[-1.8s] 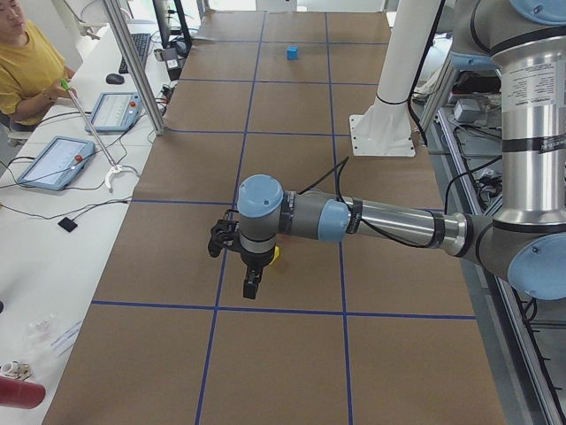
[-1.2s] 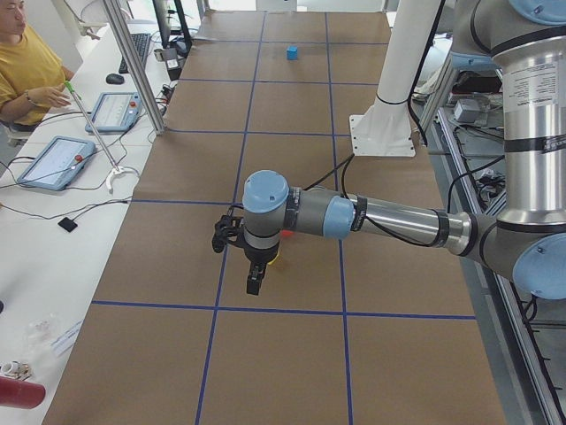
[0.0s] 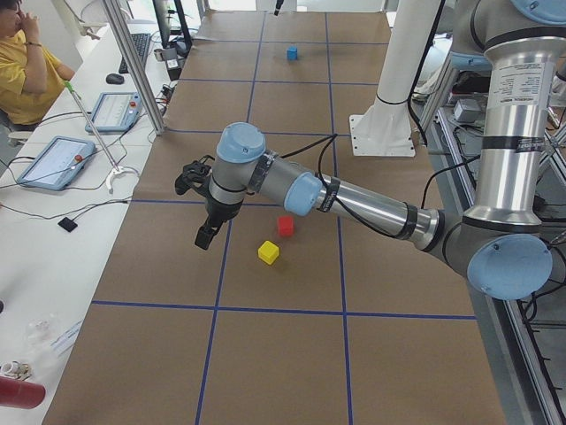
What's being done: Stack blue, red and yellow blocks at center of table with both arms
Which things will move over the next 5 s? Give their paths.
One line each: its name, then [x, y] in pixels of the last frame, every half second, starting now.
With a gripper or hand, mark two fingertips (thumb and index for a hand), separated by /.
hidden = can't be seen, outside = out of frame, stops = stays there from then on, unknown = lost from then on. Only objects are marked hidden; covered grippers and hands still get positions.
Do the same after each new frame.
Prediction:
blue block: [292, 53] [292, 53] [292, 53] [292, 53] [281, 60] [269, 67] [266, 83] [266, 103] [266, 122] [266, 127] [266, 127]
hand on the left: [23, 18]/[19, 12] [22, 21]/[18, 16] [21, 24]/[17, 20] [20, 26]/[16, 25] [42, 44]/[43, 47] [65, 63]/[71, 69] [71, 67]/[78, 74] stops
robot's left gripper: [204, 247]/[222, 222] [203, 246]/[222, 222] [203, 245]/[221, 221] [203, 245]/[221, 221] [202, 244]/[221, 220] [203, 245]/[221, 221] [203, 246]/[221, 221] [203, 248]/[221, 223] [203, 251]/[221, 226] [200, 247]/[219, 223] [199, 235]/[220, 212]
robot's right gripper: [277, 19]/[279, 13] [285, 45]/[289, 36] [286, 55]/[290, 46] [288, 58]/[291, 51] [286, 61]/[287, 56] [266, 72]/[266, 66] [253, 95]/[254, 89] [256, 124]/[258, 117] [263, 133]/[265, 123] [254, 124]/[257, 113] [232, 73]/[235, 64]

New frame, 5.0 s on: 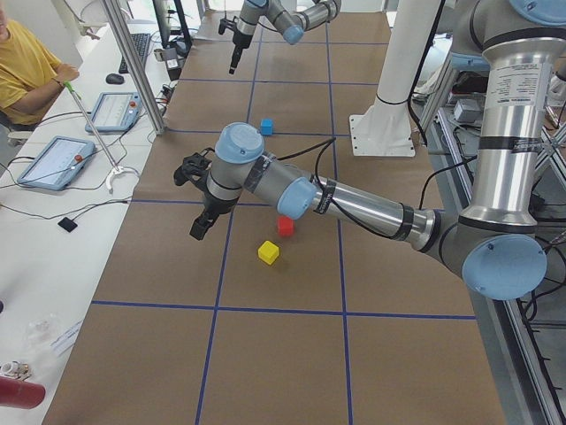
red block: [285, 226] [285, 226] [285, 226] [285, 225] [285, 223] [284, 219] [272, 178] [261, 137] [258, 118] [262, 116] [265, 114]
robot's left gripper: [199, 237]/[219, 213] [212, 220]/[227, 196] [245, 221]/[249, 199] [271, 228]/[274, 208] [280, 235]/[283, 216] [283, 226]/[285, 215] [269, 187]/[272, 177] [252, 140]/[256, 132] [259, 117]/[262, 109] [263, 118]/[265, 111] [264, 120]/[266, 113]
robot's right gripper: [233, 78]/[236, 68] [239, 31]/[238, 23] [256, 9]/[254, 2] [259, 8]/[256, 1] stops

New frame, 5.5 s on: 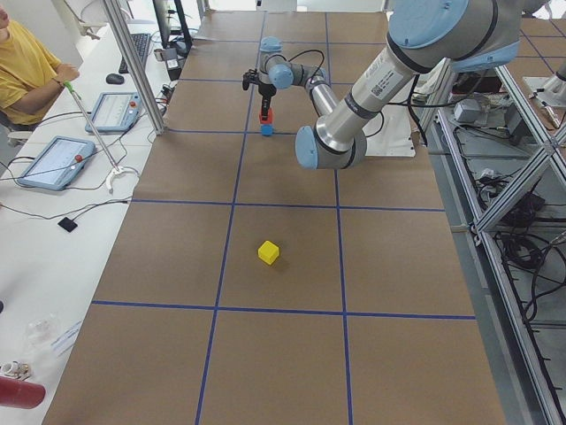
yellow block: [268, 252] [268, 252] [268, 252] [268, 252] [268, 252] [268, 252] [268, 252] [268, 252] [268, 252] [268, 252] [265, 240]
robot's left gripper: [265, 121]/[266, 114] [265, 121]/[266, 114] [265, 122]/[267, 115] [265, 122]/[268, 112] [259, 124]/[263, 111] [248, 159]/[258, 144] [256, 215]/[271, 198] [264, 249]/[281, 232] [259, 258]/[274, 239] [256, 262]/[270, 243] [256, 258]/[266, 246]

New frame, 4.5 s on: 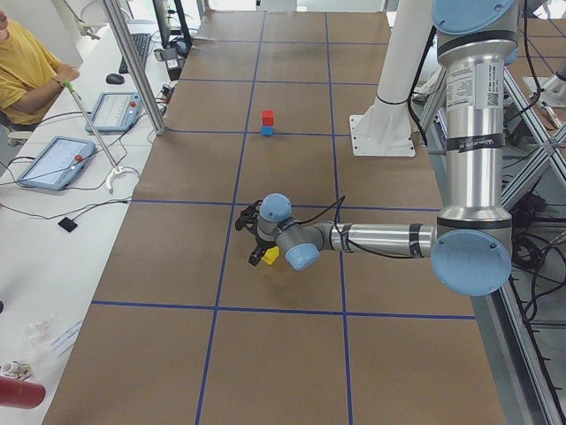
yellow block: [268, 252] [265, 239] [261, 221] [248, 148] [256, 129] [264, 112] [268, 104] [267, 106] stops
robot's left gripper: [256, 262]/[270, 243] [256, 257]/[265, 245] [251, 225]/[259, 214] [239, 155]/[245, 145] [253, 111]/[254, 103] [259, 106]/[261, 98] [264, 108]/[265, 101] [264, 110]/[264, 102] [265, 110]/[266, 99] [255, 110]/[258, 96] [221, 142]/[233, 127]

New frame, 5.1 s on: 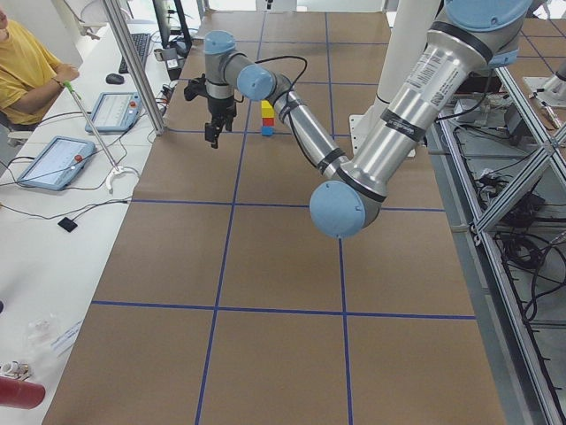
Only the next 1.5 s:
robot's left gripper: [213, 152]/[227, 136] [205, 239]/[222, 215] [238, 312]/[250, 282] [246, 322]/[256, 291]

